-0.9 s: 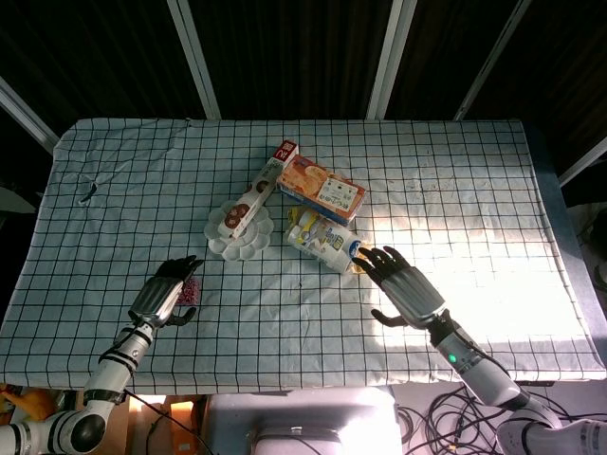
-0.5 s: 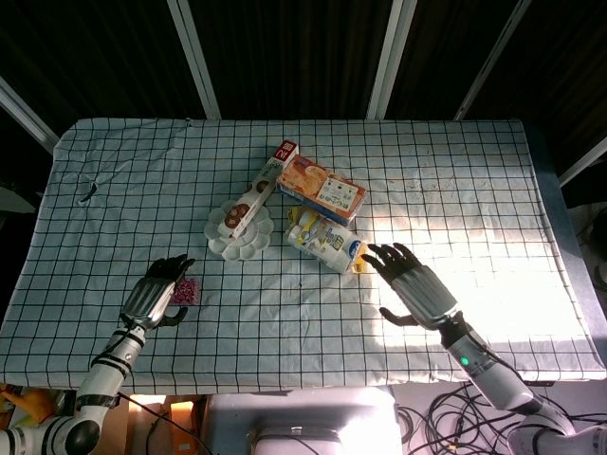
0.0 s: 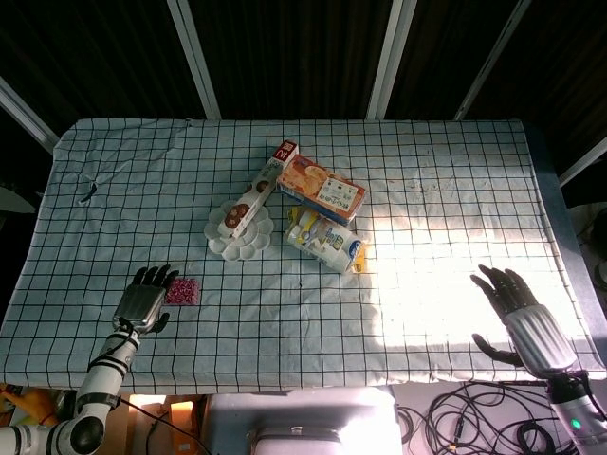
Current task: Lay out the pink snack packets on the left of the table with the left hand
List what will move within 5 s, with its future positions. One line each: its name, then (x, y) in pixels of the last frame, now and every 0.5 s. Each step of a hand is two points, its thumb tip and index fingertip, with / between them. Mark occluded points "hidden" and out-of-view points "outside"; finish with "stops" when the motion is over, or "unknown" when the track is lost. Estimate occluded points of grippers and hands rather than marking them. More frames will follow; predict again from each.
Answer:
pink snack packet: (179, 291) (179, 291) (179, 292) (179, 293) (178, 295) (158, 286) (129, 286) (133, 289) stops
left robot hand: (167, 314)/(177, 271) (164, 308)/(173, 269) (168, 309)/(174, 274) (170, 310)/(175, 278) (170, 308)/(175, 279) (153, 300)/(156, 270) (125, 301)/(127, 272) (138, 306)/(139, 262) (162, 311)/(169, 267) (169, 313)/(178, 277) (172, 310)/(178, 279)
right robot hand: (473, 336)/(471, 276) (478, 357)/(472, 300) (478, 357)/(472, 300) (478, 357)/(471, 299) (476, 356)/(469, 300) (474, 350)/(469, 293) (473, 355)/(467, 300) (475, 357)/(468, 300) stops

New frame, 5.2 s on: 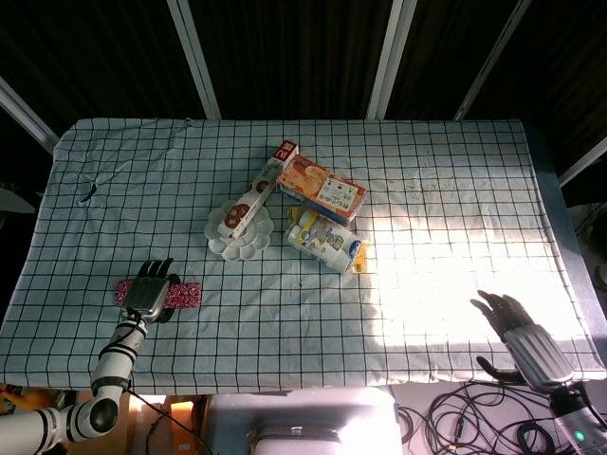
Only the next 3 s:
pink snack packet: (181, 295) (182, 295) (181, 294) (177, 292) (141, 318) (138, 324) (138, 324)
left robot hand: (173, 309)/(178, 279) (174, 309)/(180, 279) (173, 308)/(179, 279) (170, 307)/(175, 278) (134, 334)/(140, 303) (127, 350)/(125, 297) (103, 360)/(91, 304)

